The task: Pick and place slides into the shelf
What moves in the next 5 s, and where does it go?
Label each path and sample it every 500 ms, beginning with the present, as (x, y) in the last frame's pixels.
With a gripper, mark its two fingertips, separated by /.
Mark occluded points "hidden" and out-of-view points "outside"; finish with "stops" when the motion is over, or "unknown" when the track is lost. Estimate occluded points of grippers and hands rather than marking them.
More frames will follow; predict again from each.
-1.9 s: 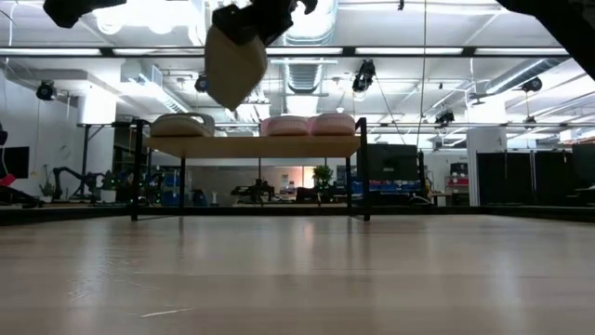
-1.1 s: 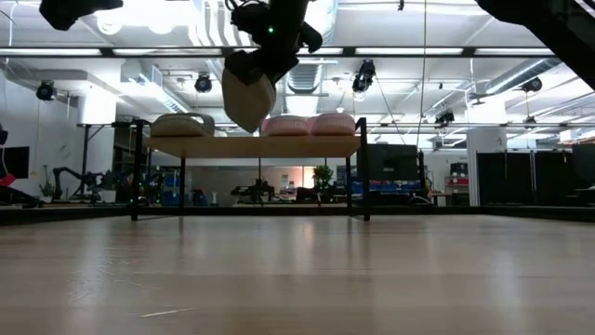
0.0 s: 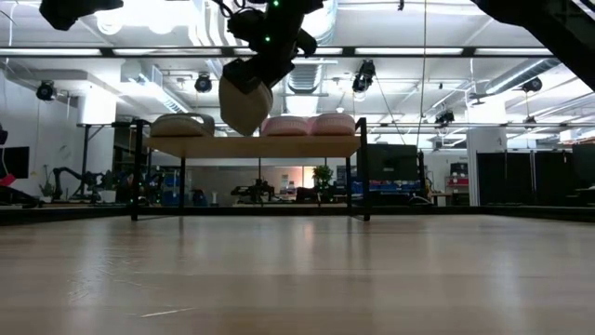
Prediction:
beige slide sandal: (246, 103) (246, 107) (243, 111) (239, 115) (235, 118) stops
robot's left gripper: (121, 8)/outside (121, 8)/outside (120, 11)/outside (120, 11)/outside (120, 14)/outside (121, 10)/outside (139, 9)/outside outside (131, 21)/(131, 21) (149, 70)/(149, 70) (153, 94)/(153, 94)
robot's right gripper: (264, 90)/(264, 90) (265, 100)/(265, 100) (261, 103)/(268, 97) (255, 102)/(266, 92) (251, 101)/(263, 92) (247, 91)/(259, 83) outside/(213, 4) outside outside (372, 28)/(375, 36) (371, 65)/(373, 71)

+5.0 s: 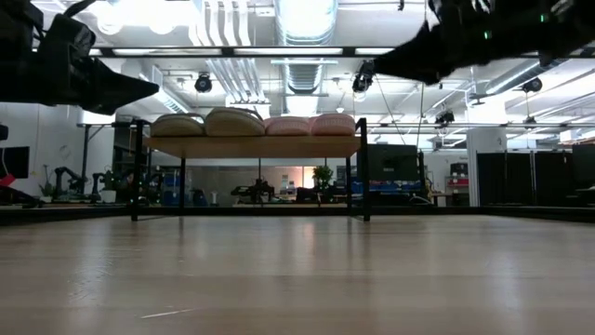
robot's left gripper: (153, 94)/(153, 94) (154, 94)/(153, 94) (154, 94)/(153, 94) (151, 92)/(151, 92) (143, 88)/(143, 88) (138, 89)/(138, 88) stops
robot's right gripper: (371, 65)/(373, 71) (408, 94)/(407, 96) (439, 93)/(439, 93) (460, 95)/(460, 95) (465, 93)/(465, 93) stops

